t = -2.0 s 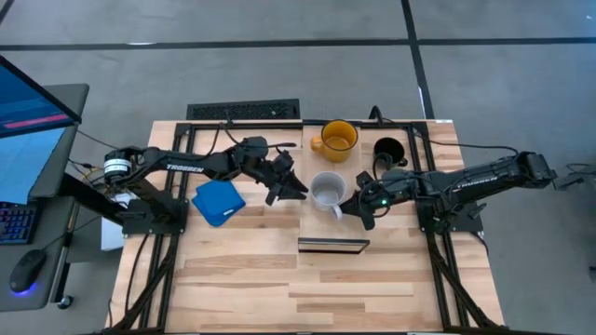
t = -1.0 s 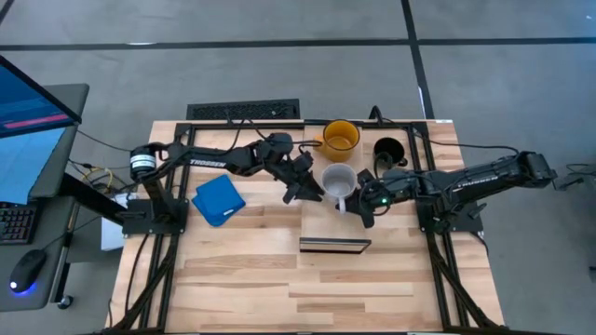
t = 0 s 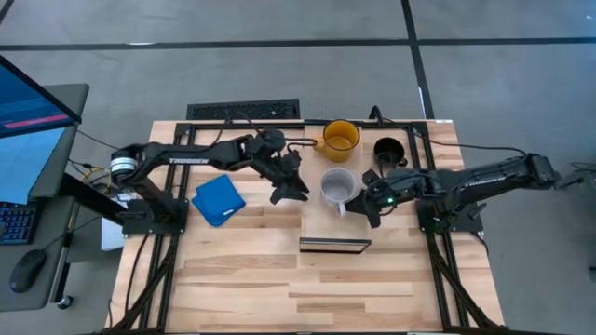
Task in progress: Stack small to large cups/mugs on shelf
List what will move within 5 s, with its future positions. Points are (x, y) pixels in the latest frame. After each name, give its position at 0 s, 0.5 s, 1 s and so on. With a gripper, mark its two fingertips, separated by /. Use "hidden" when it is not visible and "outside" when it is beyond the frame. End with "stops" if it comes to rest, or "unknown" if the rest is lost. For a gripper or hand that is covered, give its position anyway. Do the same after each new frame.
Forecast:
white mug: (337, 188) (337, 189) (337, 189) (333, 189) (325, 188) (329, 187) stops
robot's left gripper: (309, 193)/(308, 199) (308, 193)/(307, 199) (307, 193)/(306, 200) (305, 196)/(304, 202) (302, 198)/(301, 205) (308, 187)/(307, 194) (315, 174)/(314, 182) (308, 194)/(306, 201) (290, 189)/(290, 198) (281, 191)/(282, 200) (262, 175)/(263, 185)
robot's right gripper: (342, 208)/(342, 207) (350, 209)/(350, 207) (345, 215)/(345, 214) (336, 218)/(336, 217) (324, 218)/(324, 216) (338, 208)/(338, 207) (340, 208)/(340, 207) (340, 211)/(340, 209) (346, 209)/(346, 208) (359, 182)/(359, 180) (360, 165)/(360, 163)

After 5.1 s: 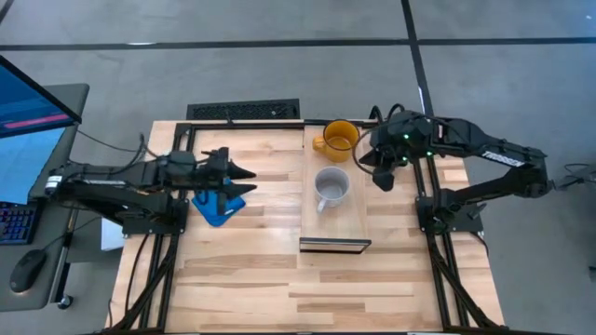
robot's left gripper: (257, 176)/(258, 185) (250, 178)/(250, 188) (249, 180)/(250, 189) (249, 180)/(250, 190) (249, 182)/(249, 191) (249, 184)/(249, 193) (248, 184)/(249, 193) (249, 184)/(249, 193) (248, 192)/(247, 202) stops
robot's right gripper: (360, 162)/(360, 161) (344, 167)/(347, 160) (340, 170)/(344, 160) (341, 178)/(345, 168) (341, 175)/(345, 168) (337, 179)/(342, 170) (341, 177)/(342, 175) (341, 177)/(342, 176) (342, 174)/(343, 173) (350, 166)/(351, 165) (354, 169)/(356, 169)

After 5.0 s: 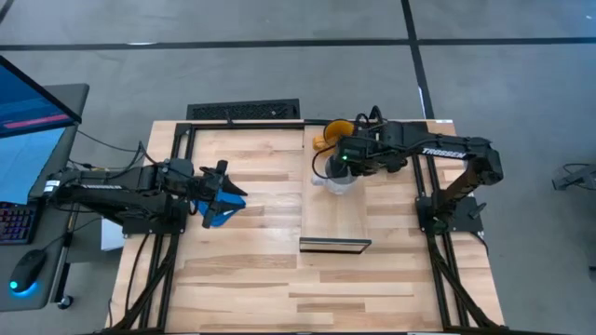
robot's left gripper: (248, 196)/(246, 206) (247, 198)/(245, 209) (247, 198)/(245, 209) (247, 198)/(245, 209) (247, 199)/(244, 209) (248, 189)/(247, 198) (247, 180)/(248, 188) (245, 173)/(248, 181) (253, 180)/(257, 187) (259, 180)/(262, 187) (259, 180)/(262, 187)
robot's right gripper: (354, 169)/(356, 169) (349, 171)/(351, 171) (345, 172)/(355, 171) (345, 163)/(359, 162) (351, 149)/(363, 144) (375, 144)/(386, 136) (401, 159)/(410, 149) (392, 163)/(401, 154) (397, 163)/(406, 154) (393, 153)/(403, 146) (400, 146)/(413, 143)

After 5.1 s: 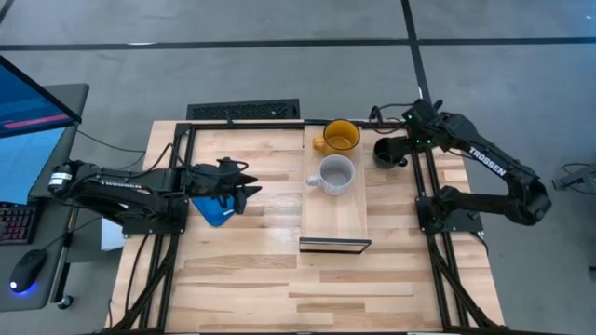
robot's right gripper: (401, 146)/(413, 143) (386, 146)/(396, 141) (382, 143)/(390, 134) (384, 139)/(388, 128) (383, 141)/(387, 130) (381, 147)/(384, 136) (383, 143)/(384, 139) (388, 144)/(388, 144) (388, 144)/(389, 142) (387, 138)/(388, 135) (384, 139)/(387, 130)

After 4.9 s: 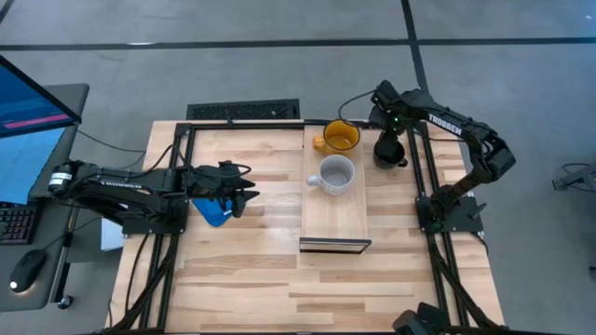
robot's right gripper: (385, 139)/(388, 132) (382, 139)/(387, 128) (380, 139)/(383, 127) (382, 139)/(382, 127) (383, 146)/(383, 133) (380, 146)/(379, 137) (381, 146)/(381, 143) (386, 143)/(386, 142) (395, 150)/(395, 149) (403, 154)/(403, 153) (414, 141)/(415, 140)

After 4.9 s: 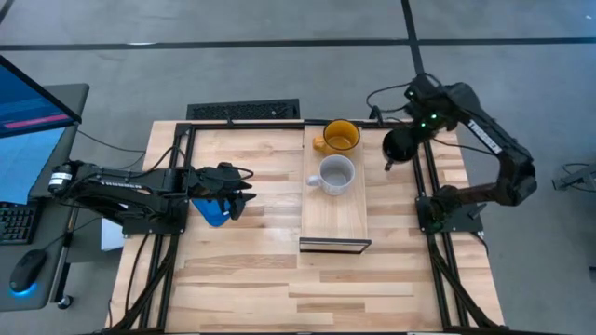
black mug: (399, 147) (388, 147) (380, 173) (371, 198) (351, 211) (343, 215) (340, 215) stops
robot's left gripper: (253, 187)/(256, 195) (253, 193)/(255, 202) (251, 200)/(252, 209) (252, 199)/(253, 208) (252, 199)/(253, 208) (251, 200)/(252, 208) stops
robot's right gripper: (411, 141)/(412, 141) (406, 147)/(407, 147) (394, 174)/(395, 175) (388, 199)/(389, 199) (370, 214)/(371, 215) (360, 219)/(361, 219) (357, 218)/(361, 219) (352, 220)/(356, 221) (352, 227)/(357, 228) stops

